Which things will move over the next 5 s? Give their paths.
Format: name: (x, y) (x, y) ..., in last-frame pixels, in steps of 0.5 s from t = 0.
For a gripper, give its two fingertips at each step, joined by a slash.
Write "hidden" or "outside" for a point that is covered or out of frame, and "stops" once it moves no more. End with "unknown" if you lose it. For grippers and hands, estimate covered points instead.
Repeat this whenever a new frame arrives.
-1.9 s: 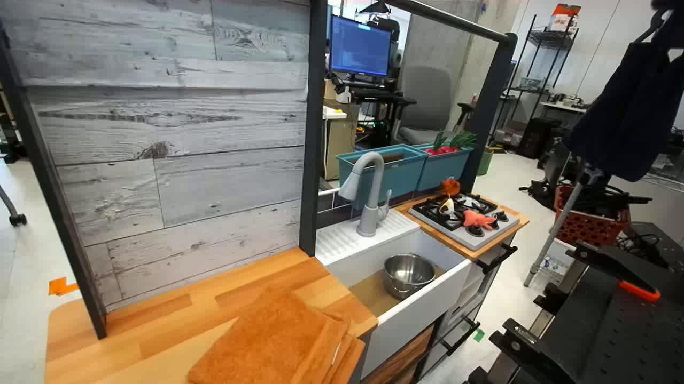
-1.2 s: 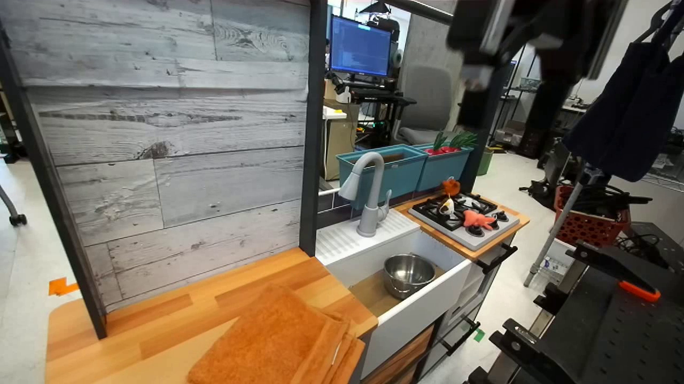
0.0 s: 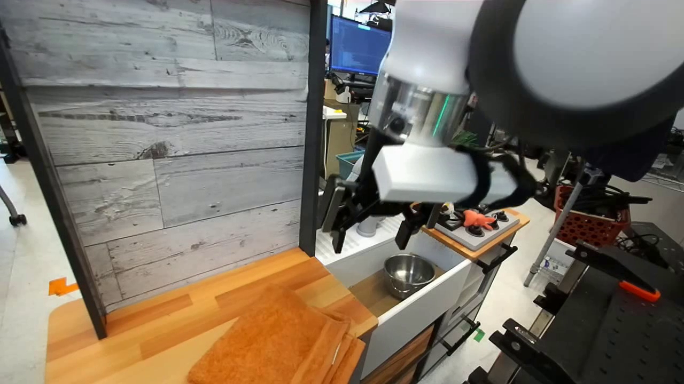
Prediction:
orange folded towel: (280, 346) (280, 346) (280, 346) (280, 346) (280, 346) (279, 347) hidden hidden (278, 316) hidden hidden
gripper: (405, 245)/(347, 247) (363, 299)/(307, 305) (361, 295)/(309, 311) (347, 287)/(298, 307) (319, 303)/(264, 330) (307, 324)/(252, 352) (284, 372)/outside (226, 363)/outside (316, 282)/(272, 290) (258, 320)/(200, 336) outside

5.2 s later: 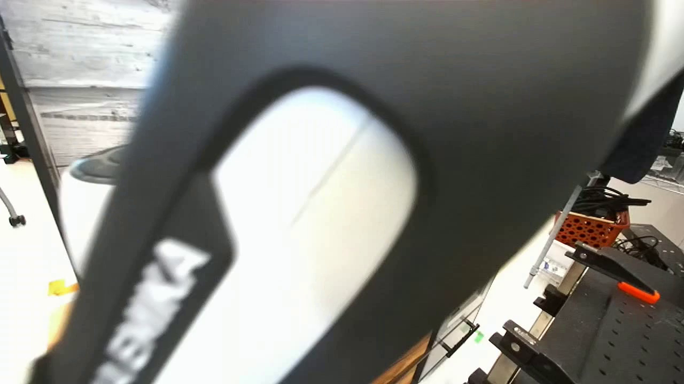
orange folded towel: hidden (306, 343) hidden hidden hidden (338, 343) hidden hidden (273, 346) hidden (283, 373)
gripper: (225, 373)/outside (328, 314)/(279, 327) (276, 367)/outside outside (349, 323)/(299, 339) (315, 336)/(260, 355) (256, 332)/(194, 352) (335, 271)/(294, 272) (284, 301)/(233, 311) outside (280, 357)/(216, 375)

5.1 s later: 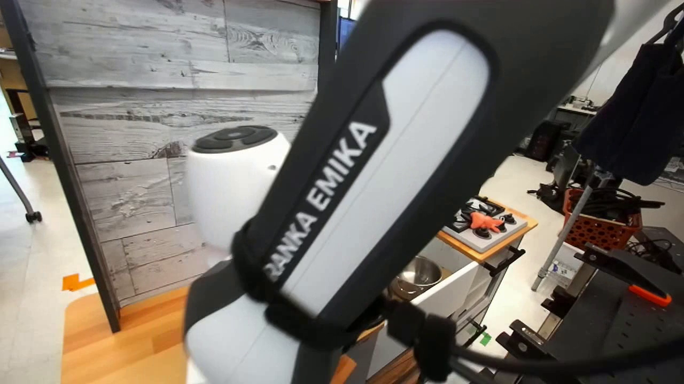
orange folded towel: (283, 373) (329, 338) hidden (259, 338) (272, 347) hidden (293, 358) (303, 356) hidden hidden (308, 326)
gripper: (297, 345)/(238, 360) (339, 320)/(289, 330) (212, 378)/outside (275, 300)/(223, 304) (284, 296)/(234, 303) outside (286, 337)/(228, 347) (312, 327)/(258, 337) outside (304, 334)/(248, 346) (324, 275)/(269, 281)

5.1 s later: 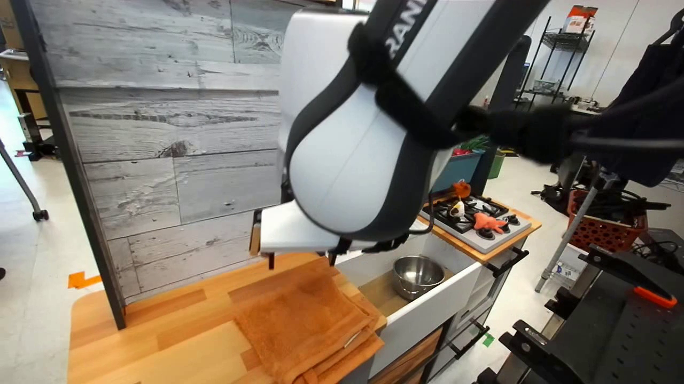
gripper: (326, 262)/(272, 265) (366, 222)/(313, 219) (404, 211)/(353, 214) (441, 169)/(398, 160) (464, 162)/(423, 162) (502, 155)/(464, 154) (500, 168)/(463, 169) (496, 186)/(462, 186) (491, 189)/(458, 188) (481, 201)/(449, 200) (467, 208)/(449, 207)

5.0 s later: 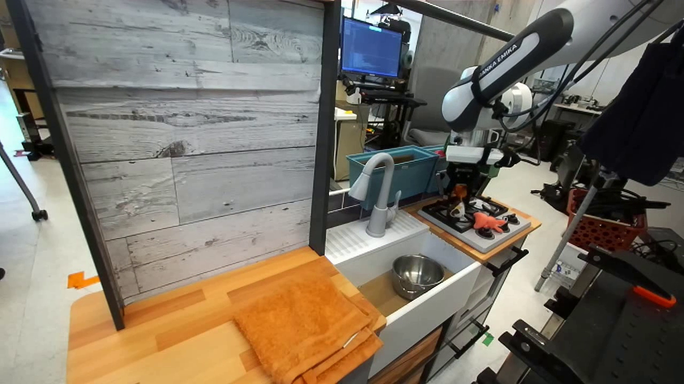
small brown and white plush toy: (456, 209) (451, 211) (436, 219) (416, 241) (412, 254) (409, 267) (407, 273) stops
gripper: (467, 208)/(449, 207) (455, 210)/(450, 209) (446, 214)/(442, 214) (416, 237)/(409, 239) (466, 213)/(439, 221) (531, 150)/(492, 157) (535, 158)/(496, 165) (534, 181)/(496, 186) (539, 195)/(500, 201) (520, 199)/(486, 203) (520, 205)/(488, 207)

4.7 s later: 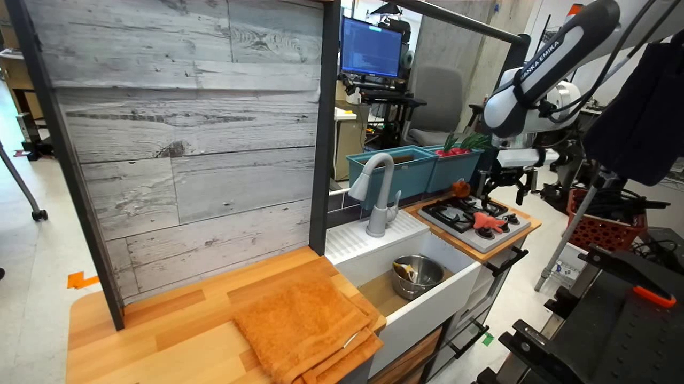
pink plush toy: (488, 222) (488, 222) (488, 222) (485, 220) (484, 206) (482, 207) (454, 219) (427, 251) (424, 272) stops
gripper: (519, 204)/(487, 206) (517, 208)/(485, 211) (495, 219)/(470, 222) (483, 220)/(475, 221) (483, 205)/(480, 206) (479, 206)/(477, 207) (455, 218)/(453, 219) (427, 233)/(418, 237) (441, 228)/(424, 237) (440, 225)/(420, 235) (454, 160)/(426, 167)

